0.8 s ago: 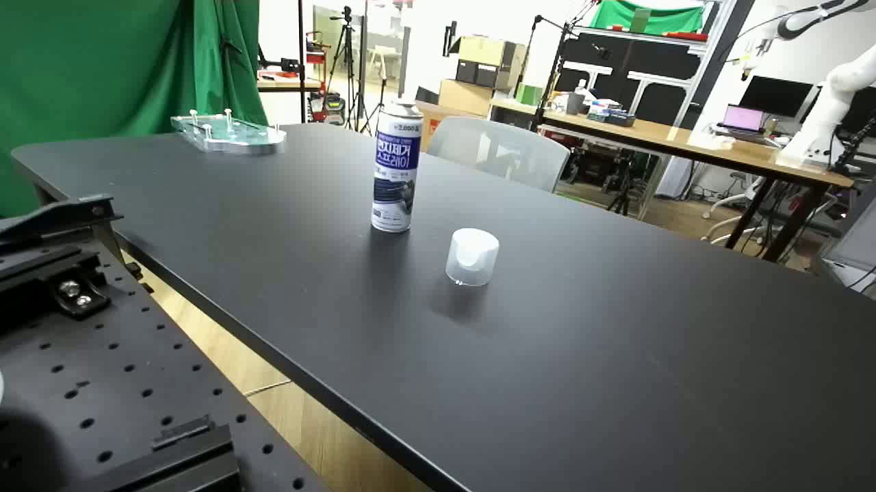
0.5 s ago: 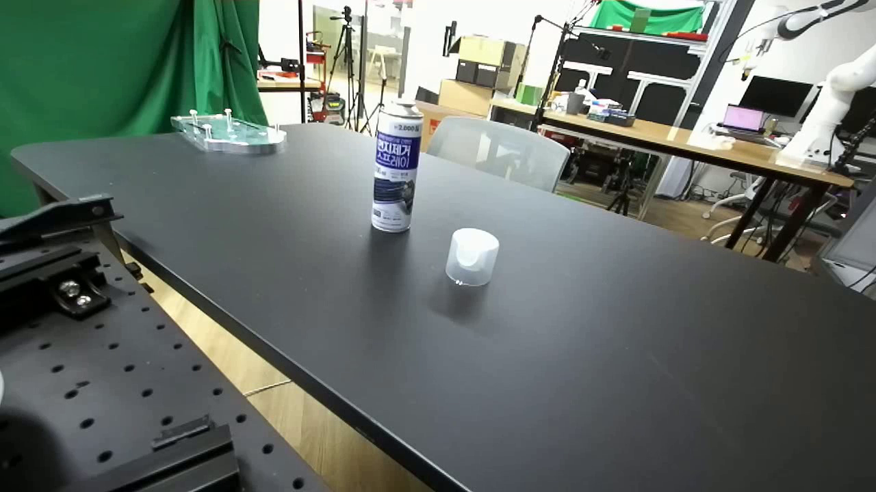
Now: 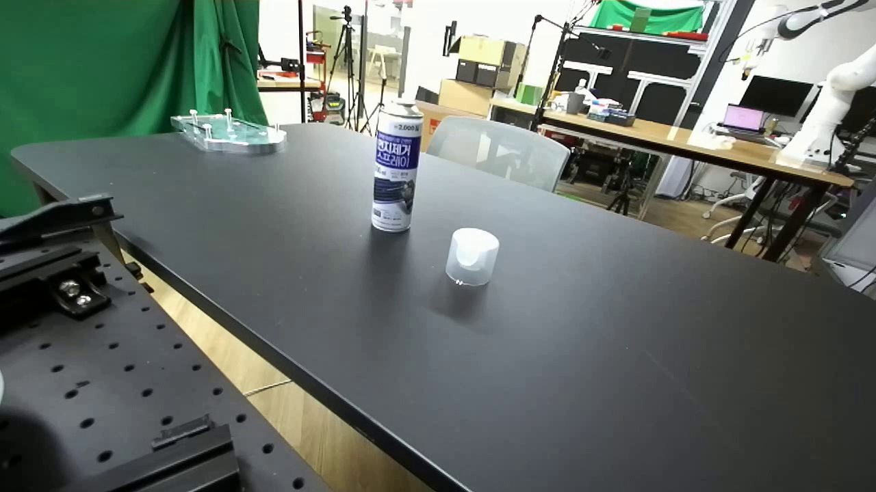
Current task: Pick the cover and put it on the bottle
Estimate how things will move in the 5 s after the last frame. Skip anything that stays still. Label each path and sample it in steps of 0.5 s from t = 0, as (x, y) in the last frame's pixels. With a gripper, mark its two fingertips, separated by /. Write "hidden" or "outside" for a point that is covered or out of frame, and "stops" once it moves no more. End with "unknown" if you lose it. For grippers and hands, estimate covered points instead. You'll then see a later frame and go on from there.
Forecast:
gripper: outside outside outside outside (520, 33)/(431, 31) (544, 135)/(463, 123) (541, 179)/(464, 160) (550, 203)/(472, 189) (532, 227)/(461, 214) (516, 245)/(449, 230) (509, 257)/(453, 242)

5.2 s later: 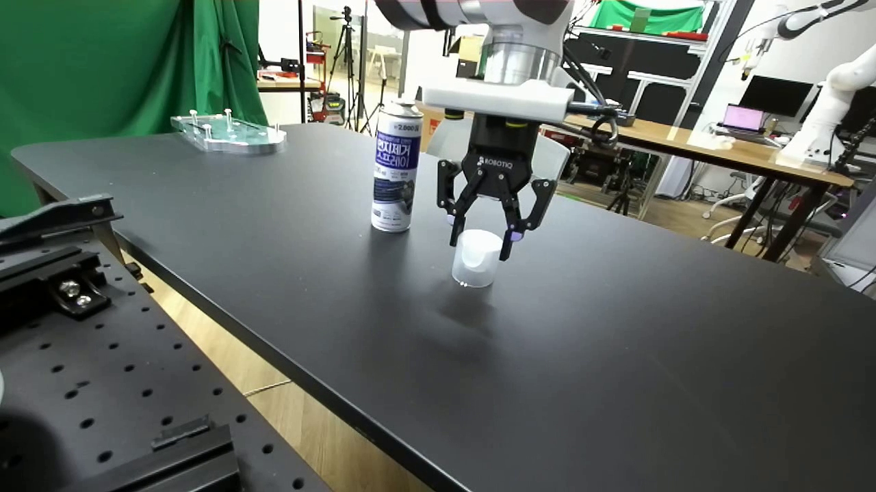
translucent white cap: (476, 258) (487, 232) (508, 131) (473, 70) (422, 59) (409, 63) (409, 78) (410, 84) (405, 87) stops
gripper: (502, 259)/(458, 247) (513, 234)/(470, 224) (534, 129)/(487, 125) (498, 62)/(452, 62) (449, 58)/(403, 50) (435, 63)/(389, 53) (435, 78)/(390, 70) (435, 83)/(390, 76) (430, 83)/(385, 76) (442, 77)/(377, 68) (445, 76)/(379, 68)

